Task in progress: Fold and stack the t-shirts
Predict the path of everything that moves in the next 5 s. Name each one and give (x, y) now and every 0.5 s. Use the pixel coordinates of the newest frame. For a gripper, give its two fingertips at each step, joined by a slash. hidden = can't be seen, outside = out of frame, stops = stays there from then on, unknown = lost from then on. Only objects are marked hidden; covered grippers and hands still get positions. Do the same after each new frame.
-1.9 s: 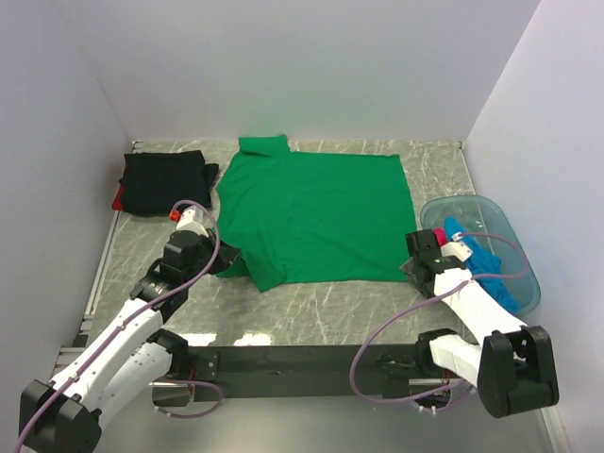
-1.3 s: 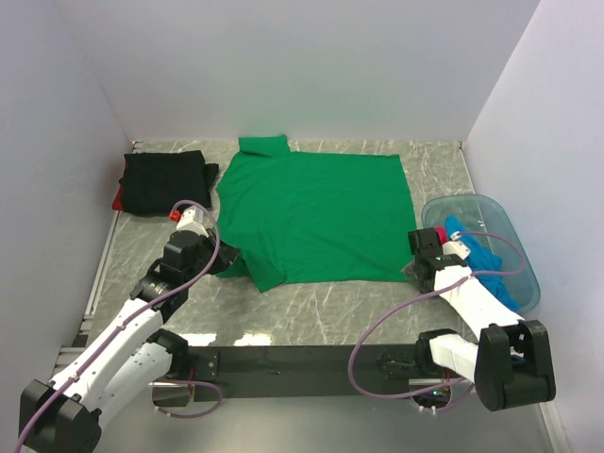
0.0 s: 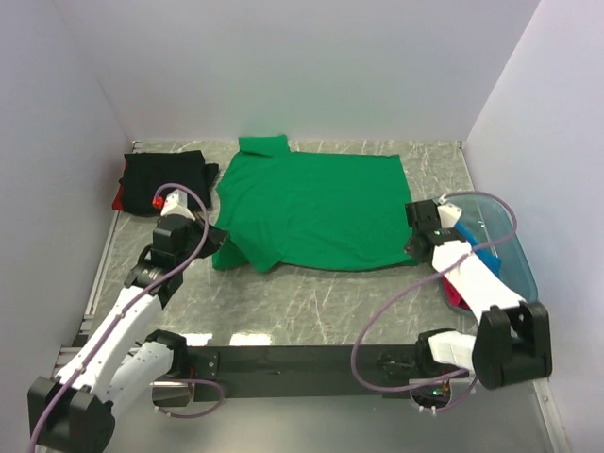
robot's left gripper: (225, 232)/(225, 232) (230, 217)/(231, 217) (236, 193)/(236, 193) (233, 179)/(245, 174) (210, 212)/(231, 201) (204, 239)/(225, 228) (207, 246)/(226, 236) (213, 241)/(217, 239) (212, 240)/(213, 240) stops
robot's right gripper: (419, 253)/(419, 253) (413, 227)/(413, 227) (409, 213)/(409, 213) (405, 203)/(408, 203) (355, 195)/(371, 193) (273, 208)/(285, 203) (256, 215)/(267, 209) (258, 222)/(268, 217) (261, 223)/(267, 221) (262, 228)/(262, 228) (268, 218)/(268, 218)

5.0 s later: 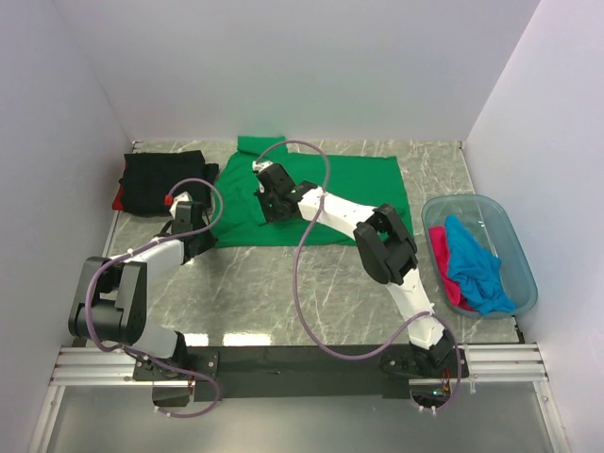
robot's right gripper: (267, 218)/(267, 218) (249, 215)/(260, 210) (252, 221)/(262, 217) (257, 223)/(264, 219) (260, 223)/(260, 223) (271, 199)/(271, 199) (292, 184)/(308, 183) (351, 222)/(369, 223) (383, 240)/(400, 244) (396, 239)/(413, 245) (405, 237)/(412, 239)

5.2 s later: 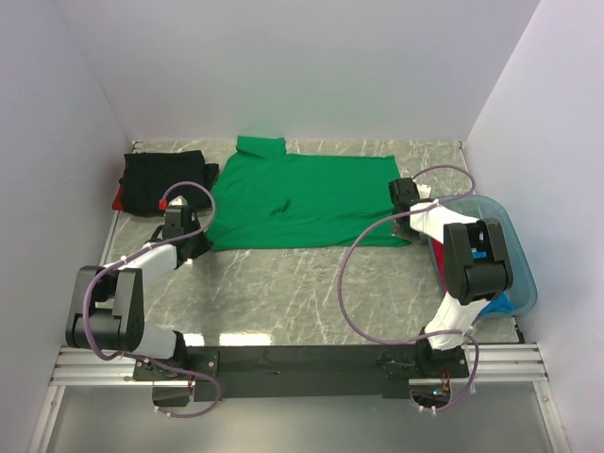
green t-shirt: (307, 200) (304, 210) (301, 219) (300, 229) (302, 233) (303, 235) (302, 236) (299, 242) (301, 253) (304, 260) (304, 261)
robot's left gripper: (209, 245)/(210, 245) (206, 249)/(207, 248) (199, 257)/(200, 256) (201, 266)/(203, 264) (189, 280)/(206, 260) (193, 262)/(216, 244) (226, 264)/(253, 254) (228, 274)/(253, 261) (218, 290)/(243, 275) (220, 264)/(249, 250) (234, 171)/(258, 163)
robot's right gripper: (408, 238)/(408, 238) (409, 247)/(409, 247) (399, 260)/(399, 260) (398, 271)/(398, 271) (397, 272)/(415, 278) (349, 263)/(369, 264) (321, 273)/(340, 272) (319, 280)/(338, 278) (320, 298)/(340, 297) (334, 307)/(355, 306) (327, 265)/(349, 263)

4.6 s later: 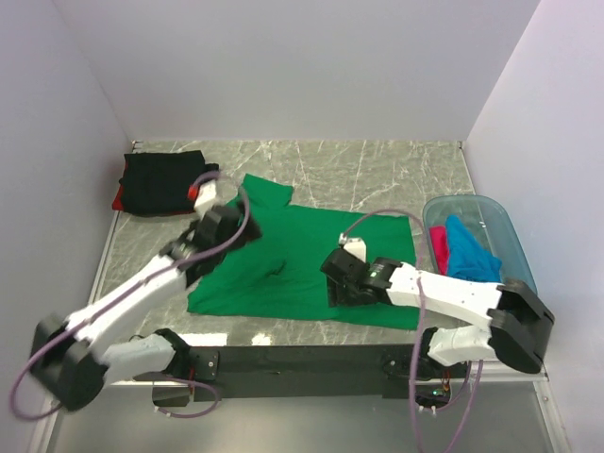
robot's left gripper: (226, 239)/(256, 226) (237, 166)/(259, 160) (239, 167)/(256, 163) (239, 179)/(254, 176) (244, 177)/(250, 176) (247, 177)/(247, 177) (243, 160)/(243, 160) (244, 165)/(245, 165) (246, 164)/(246, 164) (246, 165)/(246, 165) (237, 174)/(237, 174)
robot's right gripper: (332, 300)/(354, 298) (331, 257)/(353, 256) (340, 250)/(361, 251) (340, 254)/(360, 254) (341, 256)/(361, 256) (352, 240)/(373, 242) (374, 204)/(394, 209) (385, 210)/(402, 217) (394, 209)/(408, 217) (400, 215)/(406, 218) (404, 224)/(404, 224)

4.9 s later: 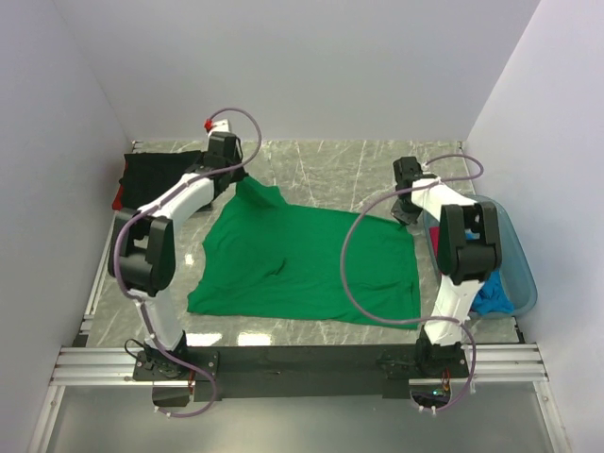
green t-shirt: (303, 261) (302, 270) (301, 277) stops
robot's left gripper: (239, 171)/(239, 171) (217, 203)/(218, 203) (202, 228)/(202, 228) (203, 243)/(203, 243) (203, 257)/(207, 254) (193, 253)/(213, 241) (197, 243)/(219, 230) (201, 234)/(219, 223) (206, 230)/(223, 220) stops
robot's right gripper: (405, 223)/(405, 223) (399, 239)/(399, 239) (413, 245)/(413, 245) (410, 256)/(410, 256) (409, 265)/(409, 265) (386, 269)/(409, 268) (307, 242)/(324, 240) (255, 248)/(267, 244) (245, 247)/(257, 243) (248, 247)/(259, 243) (250, 248)/(255, 246)

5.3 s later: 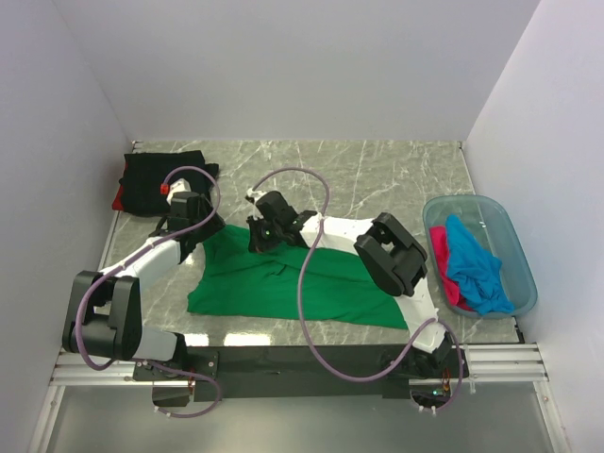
green t-shirt: (300, 279) (300, 279) (300, 279) (300, 279) (300, 279) (300, 279) (300, 279) (300, 279) (301, 278) (303, 274) (319, 269)
robot's left gripper: (206, 230)/(222, 220) (205, 233)/(221, 223) (204, 233)/(219, 224) (202, 239)/(218, 230) (200, 237)/(216, 227) (206, 234)/(222, 225) (212, 232)/(222, 226) (213, 231)/(217, 229) (215, 229)/(216, 228) (216, 217)/(229, 210) (225, 203)/(247, 195)
robot's right gripper: (250, 249)/(250, 249) (255, 263)/(255, 263) (256, 268)/(256, 268) (256, 279)/(260, 276) (254, 270)/(260, 265) (258, 234)/(266, 229) (260, 241)/(268, 236) (256, 239)/(262, 234) (262, 236)/(262, 236) (272, 227)/(272, 227) (290, 217)/(290, 217)

